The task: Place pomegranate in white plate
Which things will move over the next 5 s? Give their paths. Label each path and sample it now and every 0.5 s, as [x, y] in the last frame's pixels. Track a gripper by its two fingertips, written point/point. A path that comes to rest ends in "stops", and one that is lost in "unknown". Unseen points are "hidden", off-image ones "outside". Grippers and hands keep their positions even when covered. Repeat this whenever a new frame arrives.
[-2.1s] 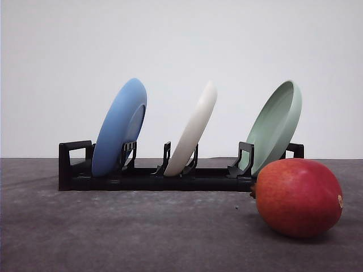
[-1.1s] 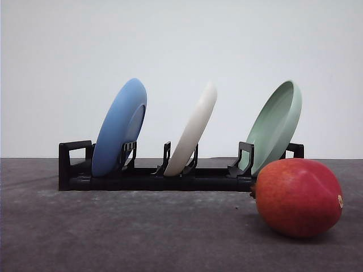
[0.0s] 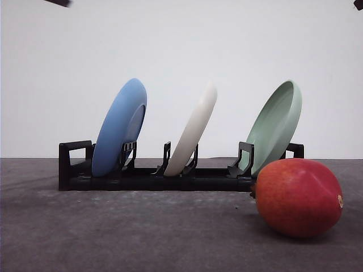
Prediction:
white plate: [191, 129] [191, 129] [191, 129] [191, 124] [190, 115] [169, 73] [200, 57] [161, 93] [130, 151] [140, 196] [142, 210]
robot's left gripper: [82, 1]/outside [170, 60]/[189, 54] [213, 106]/[230, 104] [220, 116]/[221, 116] [217, 87]/[217, 86] [209, 30]/[210, 29] outside [222, 31]/[223, 30] [202, 140]/[203, 140] [215, 201]/[216, 202] [201, 195]/[234, 233]

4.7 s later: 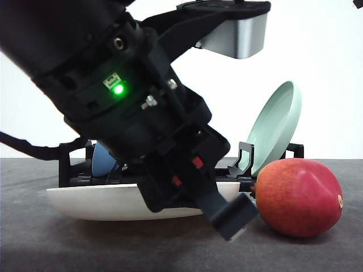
white plate: [143, 199] [141, 216] stops
red pomegranate: [298, 197] [298, 197] [298, 197] [298, 197] [298, 197] [298, 197] [302, 174] [246, 149] [172, 175] [156, 188] [155, 189]
robot's left gripper: [219, 205]/[223, 209] [209, 136]/[249, 137] [65, 62]/[91, 44] outside/[17, 65] outside/[14, 65] stops
robot's right gripper: outside outside outside [347, 4]/outside [294, 102]/[331, 121] [261, 171]/[306, 179] [275, 208]/[311, 211] [218, 147]/[252, 155] [133, 193]/[171, 194] [112, 194]/[163, 196] [128, 97]/[173, 113]

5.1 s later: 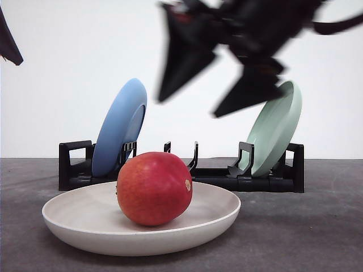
robot's left gripper: outside/[14, 65] outside/[14, 65] [0, 70]/[1, 70] outside/[1, 70] outside outside outside stops
robot's right gripper: [155, 98]/[197, 114] [275, 105]/[314, 120] [312, 114]/[313, 115] [312, 114]/[314, 115] [312, 114]/[314, 114] [312, 114]/[314, 114] [312, 114]/[314, 114] [327, 97]/[329, 97] outside outside outside

